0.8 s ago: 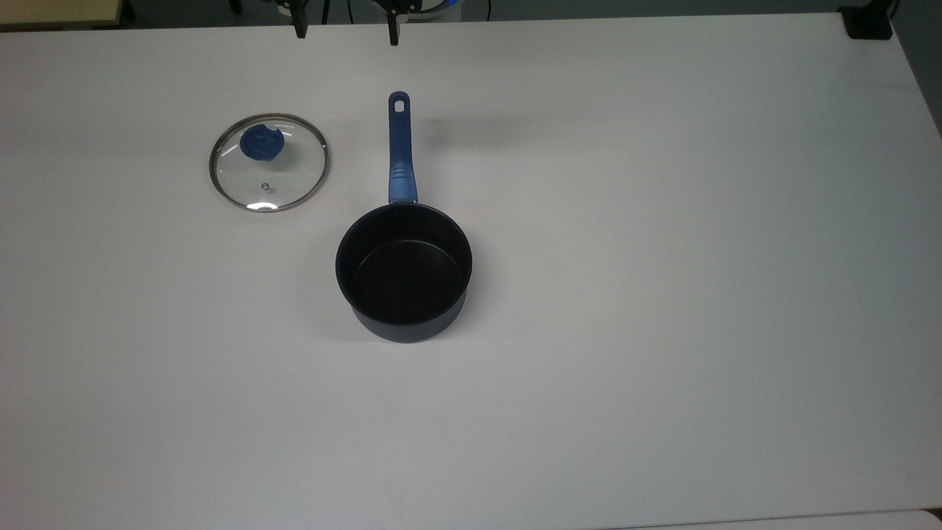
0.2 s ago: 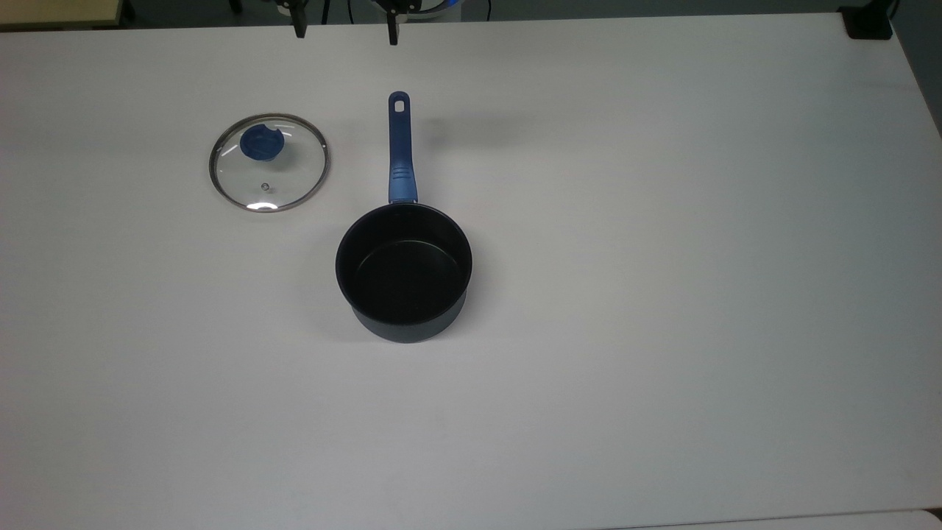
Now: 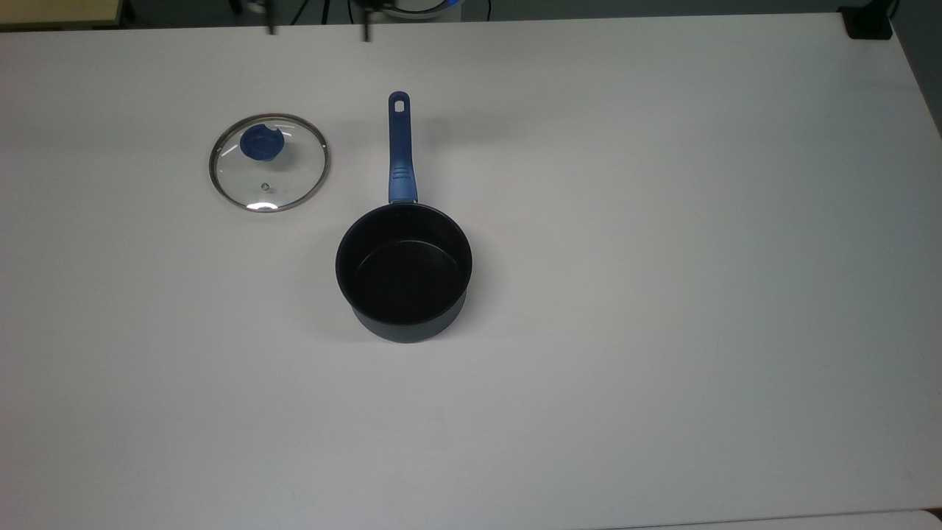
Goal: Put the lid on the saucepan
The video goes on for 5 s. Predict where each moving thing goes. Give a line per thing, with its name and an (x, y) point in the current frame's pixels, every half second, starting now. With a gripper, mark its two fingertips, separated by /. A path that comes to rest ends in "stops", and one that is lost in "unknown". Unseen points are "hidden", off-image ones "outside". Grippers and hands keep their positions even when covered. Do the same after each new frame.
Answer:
glass lid with blue knob: (269, 162) (269, 162) (269, 162) (269, 162) (278, 165) (238, 148) (329, 204) (404, 250) (406, 256) stops
gripper: (270, 29)/(356, 35) (180, 61)/(257, 63) (228, 143)/(285, 166) (240, 150)/(294, 174) (255, 148)/(291, 166) (226, 138)/(257, 153) (323, 193)/(355, 202) (394, 239)/(426, 247) (394, 248)/(430, 259) (353, 230)/(418, 258) (275, 19)/(345, 50)

